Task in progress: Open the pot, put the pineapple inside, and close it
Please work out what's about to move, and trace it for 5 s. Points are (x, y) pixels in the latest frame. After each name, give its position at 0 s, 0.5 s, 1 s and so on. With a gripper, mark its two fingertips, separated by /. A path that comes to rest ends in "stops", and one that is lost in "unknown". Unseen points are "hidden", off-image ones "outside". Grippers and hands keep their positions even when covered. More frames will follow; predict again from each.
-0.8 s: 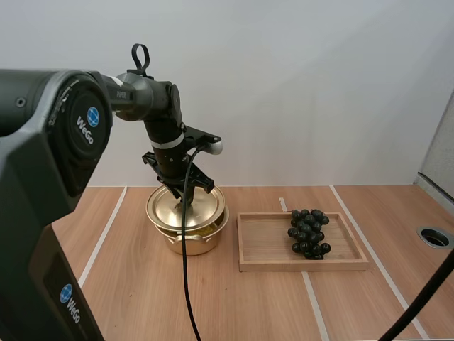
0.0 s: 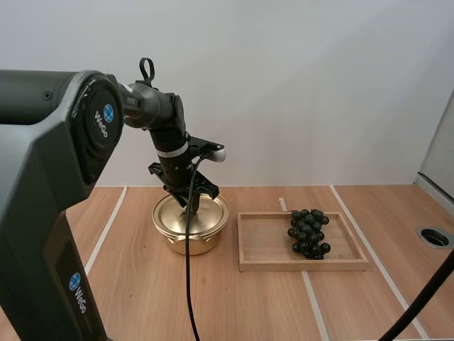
robot's left gripper: (187, 205)/(196, 210) (187, 205)/(196, 209) (187, 205)/(196, 209) (187, 205)/(196, 210) (179, 204)/(204, 215) (180, 172)/(205, 184) (155, 50)/(191, 70) outside outside (40, 34)/(112, 43) (31, 91)/(108, 104)
robot's right gripper: outside outside outside outside outside outside outside outside (362, 28)/(418, 28) (314, 91)/(361, 88) (327, 128)/(380, 126)

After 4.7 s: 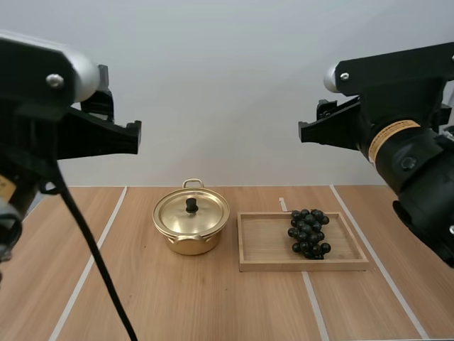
robot's left gripper: (13, 57)/(97, 73) (63, 142)/(126, 153) (83, 220)/(134, 217) (95, 249)/(141, 247) (94, 250)/(141, 252) (95, 250)/(141, 252) (111, 245)/(155, 242) (107, 242)/(152, 243) (106, 242)/(152, 244) (129, 243)/(130, 243) (124, 245)/(124, 245)
robot's right gripper: (323, 101)/(375, 94) (316, 183)/(363, 180) (314, 226)/(358, 227) (323, 233)/(369, 234) (330, 240)/(376, 242) (329, 259)/(374, 260) (312, 232)/(356, 230) (304, 233)/(348, 227) (303, 254)/(345, 249) (299, 255)/(340, 254) (320, 254)/(320, 254)

